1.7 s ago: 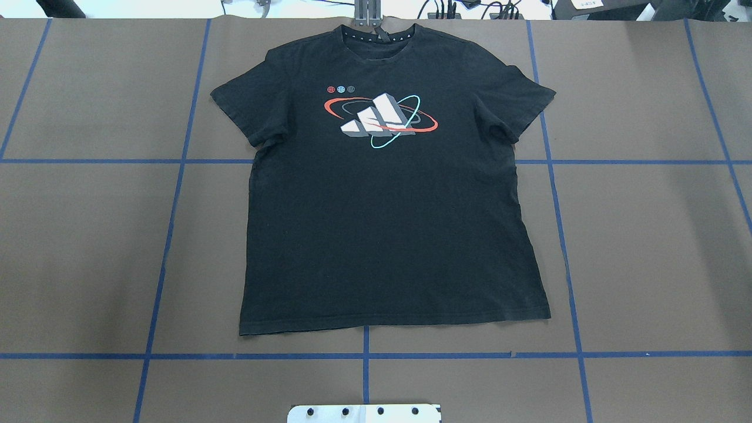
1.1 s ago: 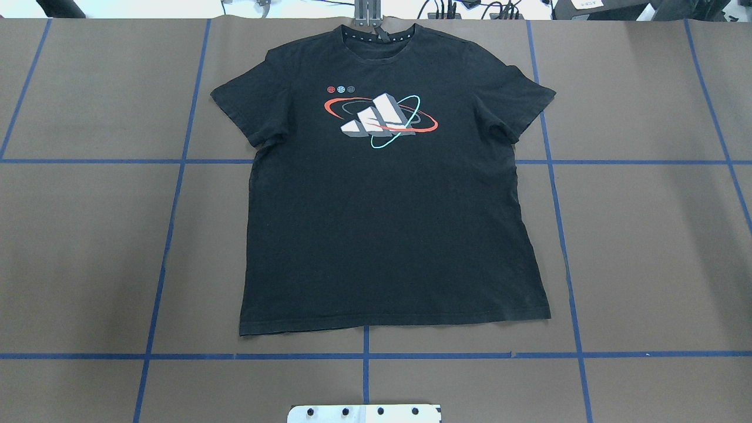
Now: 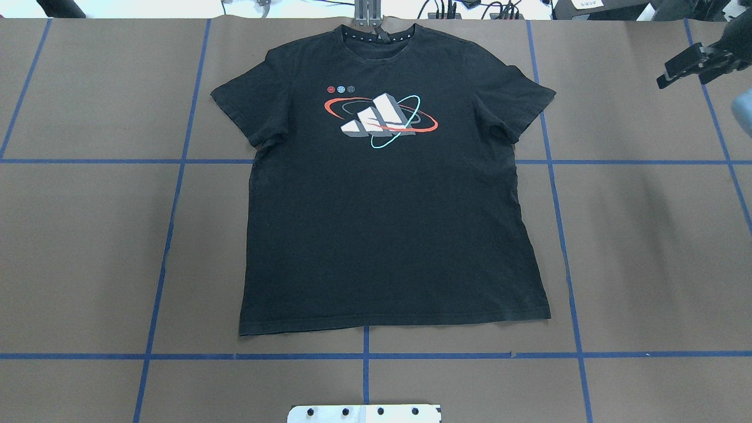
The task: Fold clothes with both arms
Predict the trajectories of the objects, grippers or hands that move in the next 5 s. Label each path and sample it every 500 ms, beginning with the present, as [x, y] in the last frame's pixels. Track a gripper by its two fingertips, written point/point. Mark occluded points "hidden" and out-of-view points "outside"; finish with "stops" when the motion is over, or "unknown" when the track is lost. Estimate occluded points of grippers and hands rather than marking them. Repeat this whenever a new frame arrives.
robot's left gripper: outside [16, 17]/[56, 23] [40, 13]/[79, 16] [46, 11]/[85, 14] [48, 11]/[86, 13] [49, 8]/[88, 11] stops
robot's right gripper: [659, 84]/[698, 80] [604, 72]/[640, 66] [560, 71]/[595, 60] [547, 81]/[580, 69] [542, 92]/[571, 82] [539, 99]/[565, 89] [541, 99]/[563, 91] [539, 97]/[559, 90] [537, 96]/[557, 89] [542, 95]/[551, 92] [541, 90]/[541, 90]

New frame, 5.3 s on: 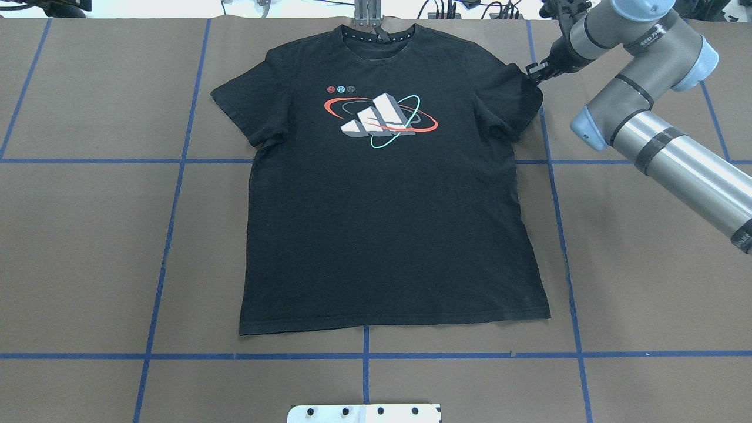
robot's left gripper: [50, 4]/[89, 6] [49, 5]/[88, 7] [47, 7]/[86, 9] [45, 9]/[84, 11] [51, 8]/[89, 10] [103, 19]/[140, 16] [168, 40]/[204, 37] [194, 77]/[224, 76] [203, 87]/[224, 86] stops
robot's right gripper: [531, 84]/[531, 84] [505, 68]/[506, 68] [440, 62]/[440, 62] [408, 78]/[409, 78] [402, 78]/[420, 75] [408, 63]/[448, 63] [432, 77]/[471, 83] [439, 84]/[478, 90] stops

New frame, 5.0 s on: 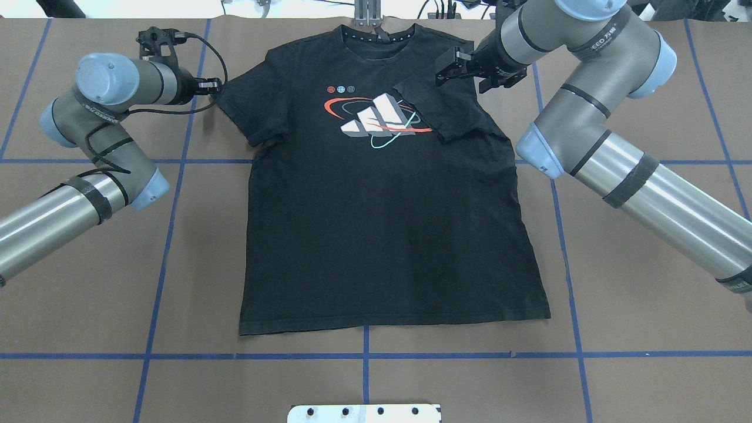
robot's left gripper: [206, 91]/[221, 90] [211, 92]/[224, 91] [213, 92]/[222, 92] [218, 92]/[218, 92] [233, 77]/[233, 77] [268, 55]/[269, 55] [315, 46]/[316, 46] [337, 57]/[337, 57] [332, 57]/[349, 50] [304, 63]/[339, 49] [261, 107]/[296, 94]
robot's right gripper: [439, 83]/[478, 89] [439, 83]/[478, 89] [438, 82]/[478, 88] [437, 82]/[477, 88] [438, 81]/[478, 88] [438, 80]/[478, 86] [441, 75]/[481, 82] [446, 75]/[486, 82] [448, 75]/[487, 82] [470, 93]/[509, 100] [515, 136]/[554, 147]

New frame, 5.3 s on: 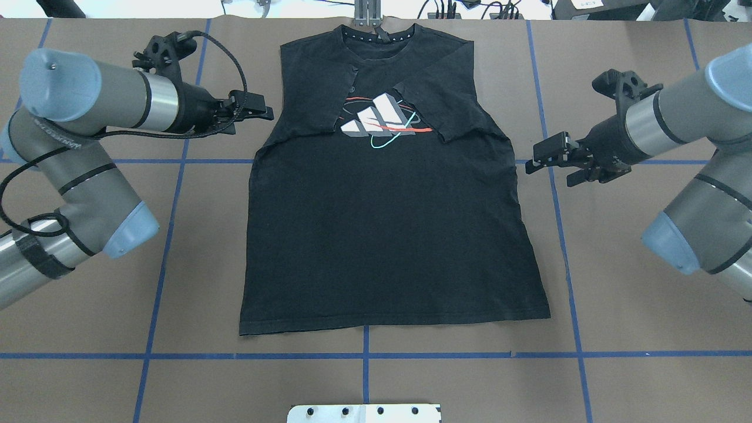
robot's left gripper: [235, 129]/[270, 116] [218, 144]/[252, 131] [217, 145]/[252, 132] [217, 145]/[251, 132] [216, 145]/[251, 133] [217, 146]/[251, 133] [216, 146]/[251, 134] [216, 146]/[251, 134] [224, 154]/[259, 142] [244, 212]/[279, 200] [258, 281]/[293, 267]
robot's right gripper: [527, 173]/[565, 184] [518, 253]/[557, 259] [516, 289]/[556, 292] [516, 306]/[556, 308] [517, 312]/[554, 313] [519, 313]/[553, 315] [522, 314]/[549, 315] [534, 314]/[535, 314] [533, 312]/[534, 312] [528, 298]/[529, 299] [526, 289]/[527, 289]

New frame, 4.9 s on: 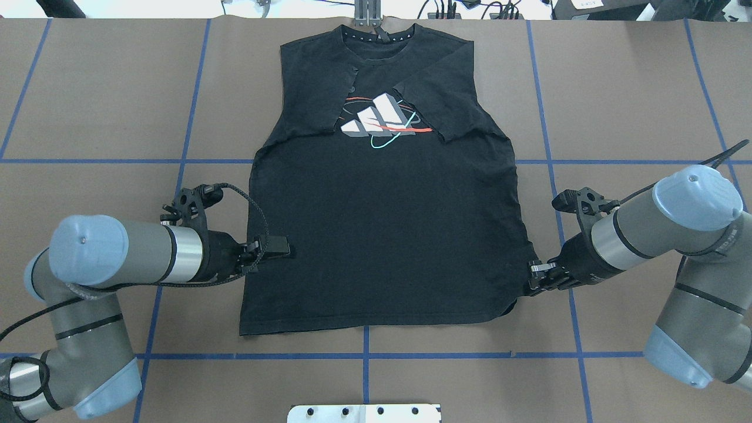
robot's left gripper: [258, 264]/[293, 250] [238, 305]/[274, 292] [231, 317]/[268, 305] [231, 326]/[269, 314] [235, 333]/[273, 321] [238, 336]/[274, 325] [243, 335]/[273, 327] [249, 333]/[268, 328] [250, 331]/[263, 327] [255, 327]/[256, 327] [247, 333]/[248, 332]
robot's right gripper: [526, 291]/[527, 291] [527, 288]/[528, 289] [527, 287]/[528, 288] [528, 288]/[529, 288] [530, 286]/[531, 286] [531, 284]/[532, 284] [534, 282]/[535, 282] [537, 279]/[538, 279] [538, 279]/[539, 279] [538, 279]/[539, 279] [551, 286]/[551, 286]

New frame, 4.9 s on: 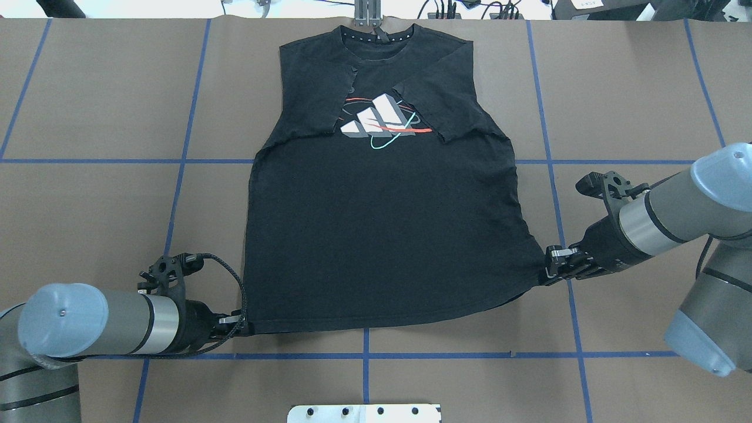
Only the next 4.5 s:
black printed T-shirt: [383, 193] [385, 217] [394, 256] [393, 281] [390, 251] [387, 221] [384, 196] [385, 185] [387, 179] [387, 176]
robot's left gripper: [252, 329]/[253, 329] [239, 351]/[240, 351] [235, 403]/[237, 403] outside [224, 352]/[225, 351] [239, 230]/[240, 230] [238, 161]/[239, 160] [252, 137]/[253, 137] [242, 140]/[243, 140] [242, 138]/[243, 137]
robot's right gripper: [543, 281]/[544, 281] [575, 307]/[576, 307] [605, 365]/[606, 365] [604, 383]/[605, 383] [575, 276]/[576, 276] [560, 189]/[561, 189] [531, 136]/[532, 136] [515, 102]/[515, 103] [519, 93]/[520, 93] [520, 90]/[521, 90]

